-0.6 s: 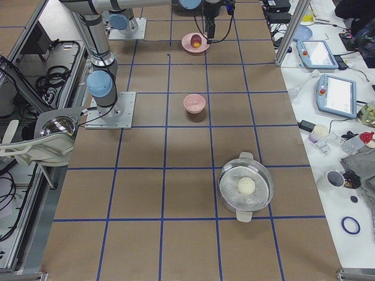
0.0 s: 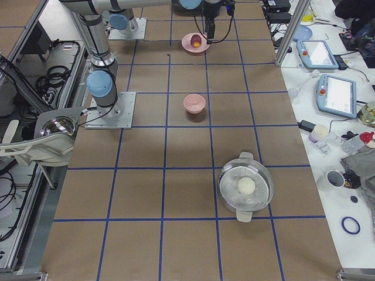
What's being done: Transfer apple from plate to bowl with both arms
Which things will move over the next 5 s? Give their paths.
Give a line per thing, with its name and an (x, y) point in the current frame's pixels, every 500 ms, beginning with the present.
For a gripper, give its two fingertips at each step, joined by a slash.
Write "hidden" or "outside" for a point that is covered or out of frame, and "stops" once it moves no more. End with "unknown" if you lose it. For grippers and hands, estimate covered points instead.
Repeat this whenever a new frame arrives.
small pink bowl: (195, 104) (195, 104) (195, 104) (195, 104) (195, 104) (195, 104) (195, 104) (196, 102) (195, 91) (195, 80) (194, 73)
right gripper: (209, 44)/(209, 42) (210, 46)/(210, 44) (210, 51)/(210, 49) (211, 65)/(211, 63) (207, 83)/(207, 79) (201, 103)/(201, 99) (197, 117)/(197, 112) (198, 111)/(198, 109) (198, 100)/(198, 98) (197, 88)/(197, 86) (198, 77)/(198, 75)
left gripper: outside outside outside outside outside outside (199, 33)/(199, 29) (199, 42)/(199, 37) (198, 40)/(198, 35) stops

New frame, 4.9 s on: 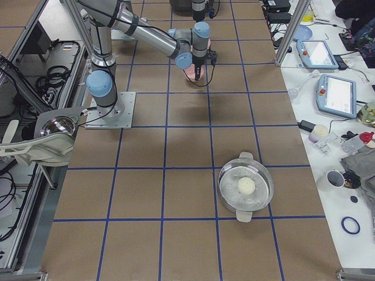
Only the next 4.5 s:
red-yellow apple: hidden hidden hidden (197, 63) (196, 67) (195, 69) stops
right gripper: (197, 80)/(197, 78) (199, 69)/(199, 66) (202, 57)/(202, 54) (204, 47)/(204, 44) stops
left gripper: (198, 36)/(198, 31) (199, 46)/(198, 41) (200, 56)/(199, 51) (199, 66)/(198, 61) (199, 65)/(198, 60) (200, 61)/(200, 57) (201, 58)/(200, 54) outside outside outside

